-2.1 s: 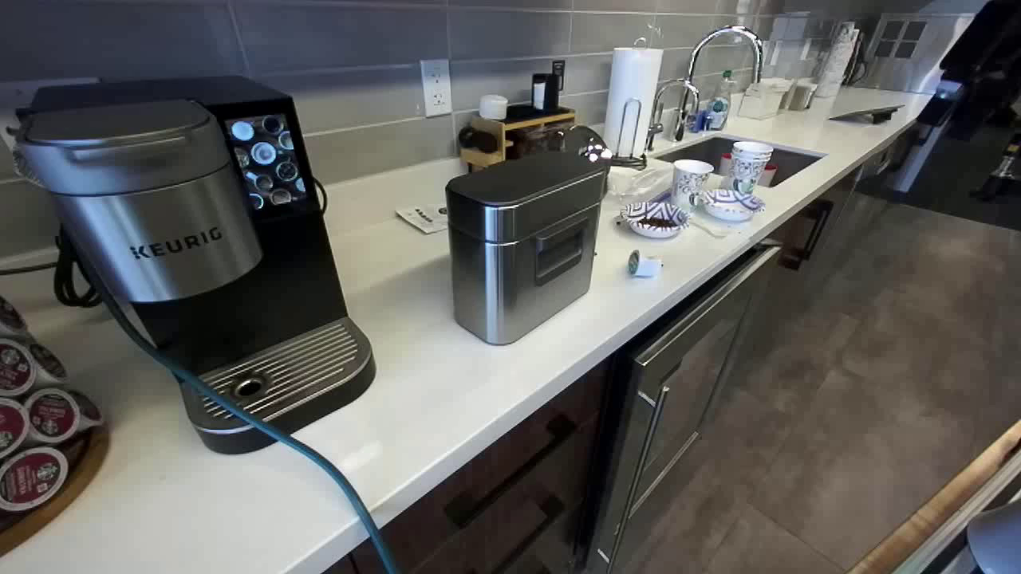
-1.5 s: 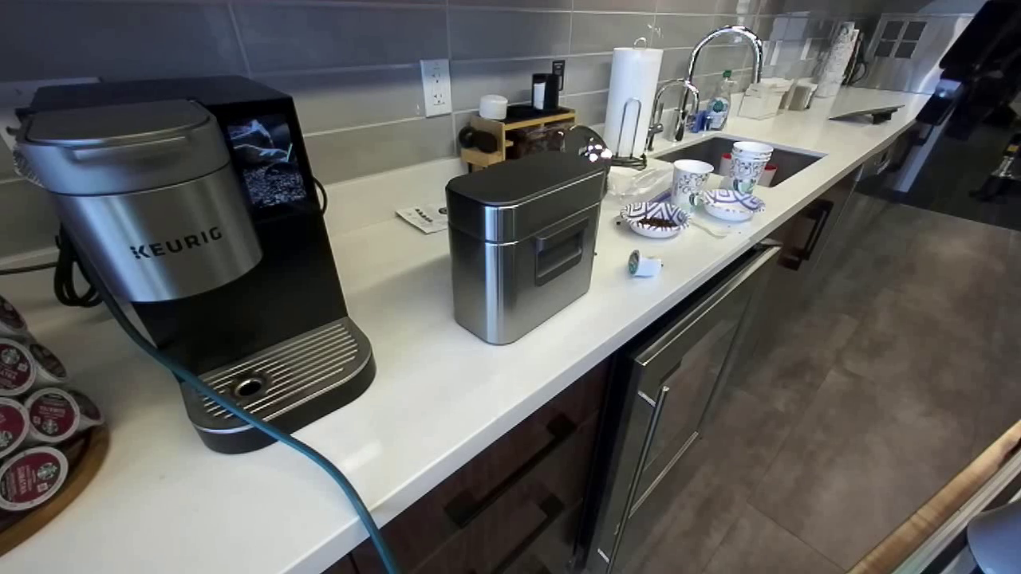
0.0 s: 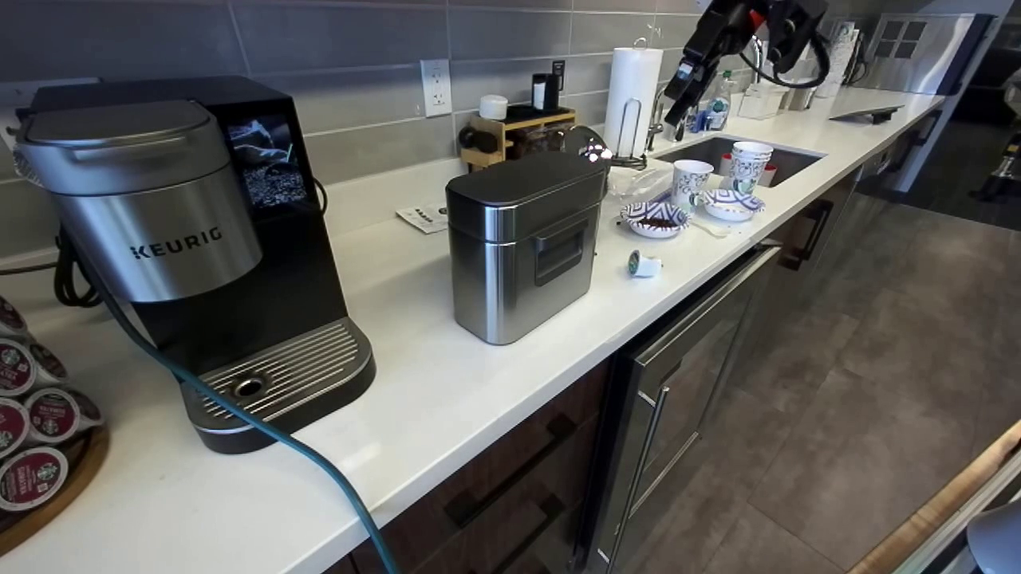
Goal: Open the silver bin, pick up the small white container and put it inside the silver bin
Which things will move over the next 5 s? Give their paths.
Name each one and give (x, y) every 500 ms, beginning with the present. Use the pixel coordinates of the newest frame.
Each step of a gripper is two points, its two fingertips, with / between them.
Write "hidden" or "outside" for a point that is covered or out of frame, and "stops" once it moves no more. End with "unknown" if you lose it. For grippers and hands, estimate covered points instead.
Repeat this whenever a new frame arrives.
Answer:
gripper: (671, 123)/(672, 100) (634, 133)/(632, 110) (634, 129)/(632, 106) (585, 112)/(579, 94) (546, 121)/(538, 100) (522, 136)/(515, 109) (522, 145)/(518, 110) (523, 149)/(520, 116) (518, 156)/(516, 122) (511, 160)/(508, 126) (508, 163)/(505, 129)

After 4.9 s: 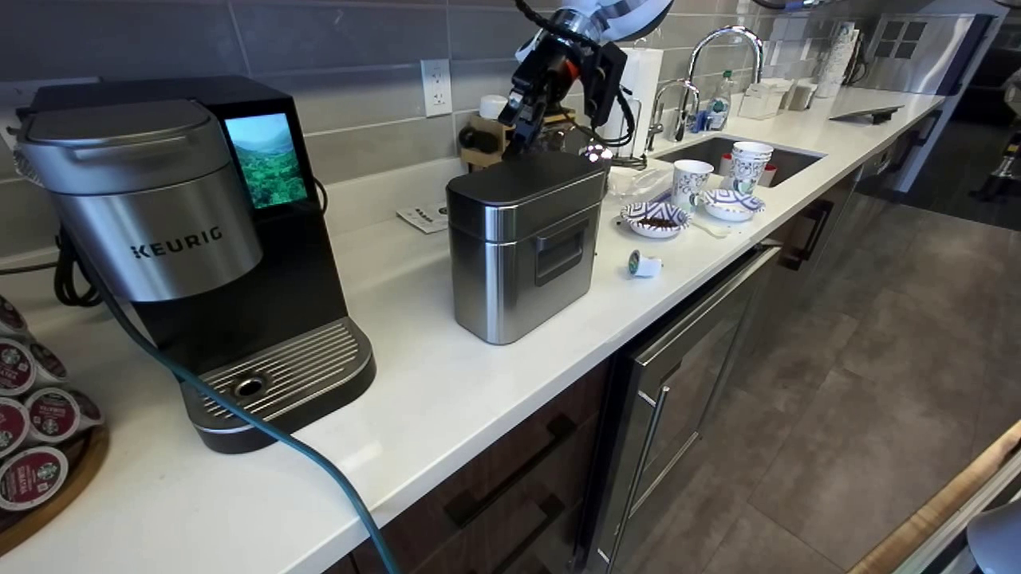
silver bin lid: (526, 175) (526, 175) (526, 175) (526, 175) (528, 172) (529, 169) (530, 165) (535, 158) (540, 150) (553, 149) (568, 150)
gripper: (508, 163)/(506, 128) (499, 170)/(497, 135) (493, 159)/(489, 119) (498, 161)/(493, 123) (501, 168)/(496, 131) (504, 161)/(500, 118) (504, 151)/(499, 98) (505, 149)/(494, 90) (513, 136)/(497, 78) (551, 137)/(536, 82) (570, 136)/(559, 91)

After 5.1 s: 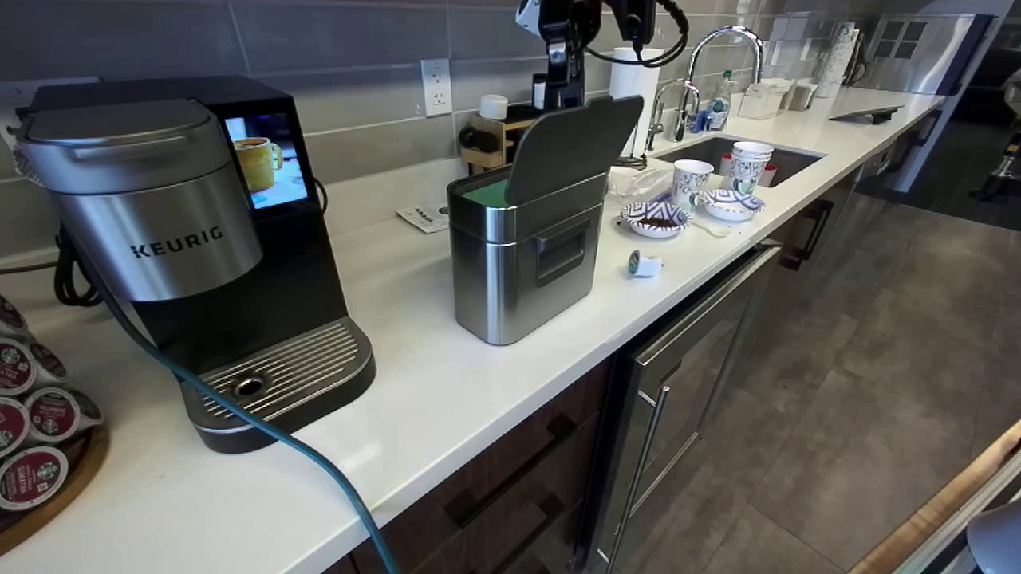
gripper: (571, 135)/(560, 92) (583, 119)/(575, 95) (586, 91)/(574, 86) (620, 45)/(597, 51) (635, 38)/(610, 42) (708, 7)/(688, 4) (789, 32)/(795, 26) (790, 37)/(797, 32) (784, 93)/(796, 93) (755, 148)/(772, 160) (752, 161)/(768, 174)

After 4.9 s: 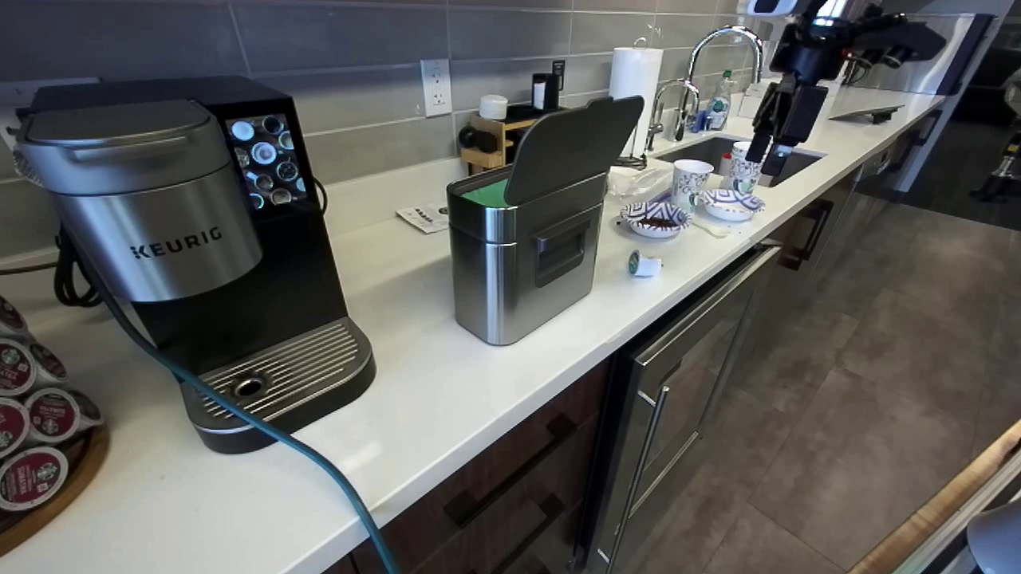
small white coffee pod: (644, 265) (644, 265) (644, 265) (644, 265) (644, 265) (644, 265) (644, 265) (645, 261) (646, 257) (647, 239) (651, 190)
gripper: (752, 161)/(769, 174) (730, 166)/(745, 186) (704, 204)/(720, 227) (686, 230)/(704, 254) (673, 238)/(686, 264) (665, 237)/(678, 263) (650, 246)/(663, 271) (640, 253)/(652, 275) (641, 262)/(646, 271) (647, 246)/(650, 252) (670, 200)/(674, 205)

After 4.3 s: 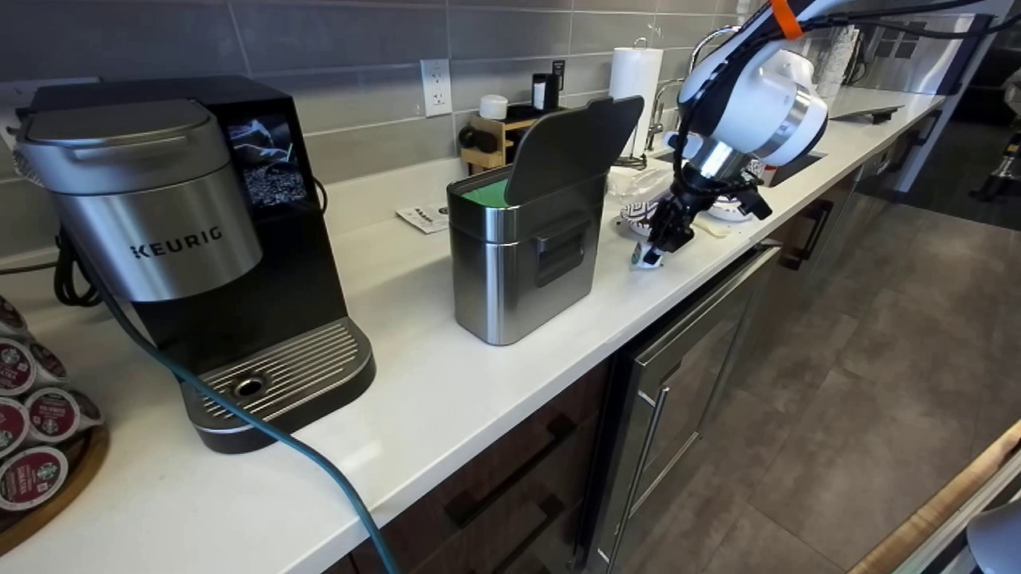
small white coffee pod: (646, 255) (650, 206) (654, 157) (654, 114) (640, 94) (611, 66) (585, 72) (566, 82) (562, 88) hidden hidden
gripper: (645, 255)/(648, 262) (660, 215)/(664, 221) (673, 163)/(677, 168) (647, 113)/(649, 116) (637, 103)/(639, 105) (611, 73)/(613, 74) (581, 81)/(585, 80) (563, 93)/(568, 90) (557, 97)/(570, 91) (555, 79)/(578, 68) (559, 41)/(585, 24)

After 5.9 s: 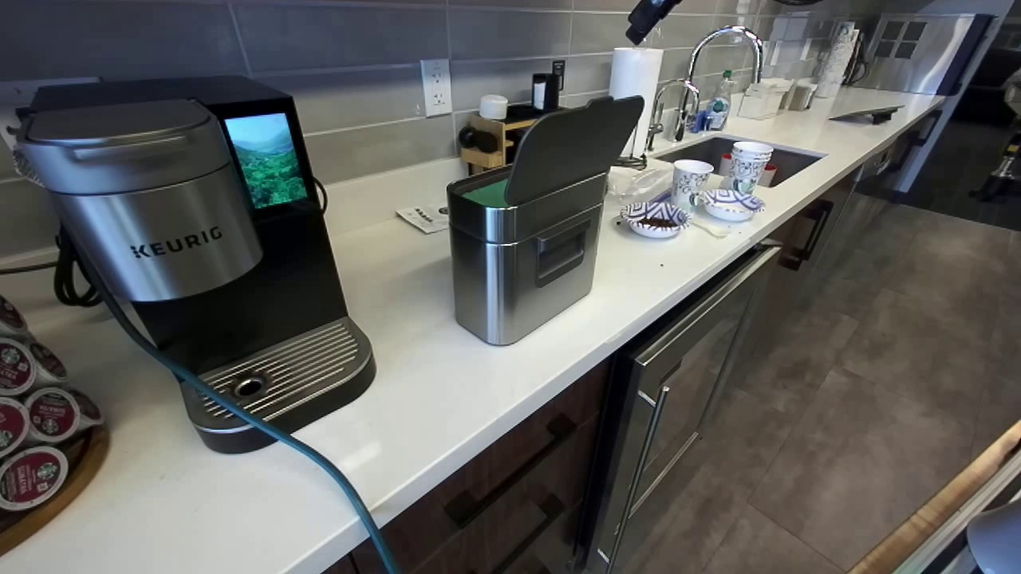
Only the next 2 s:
gripper: (631, 41)/(635, 29) (682, 58)/(686, 42) (695, 99)/(701, 93) (672, 97)/(673, 102) (658, 104)/(657, 111)

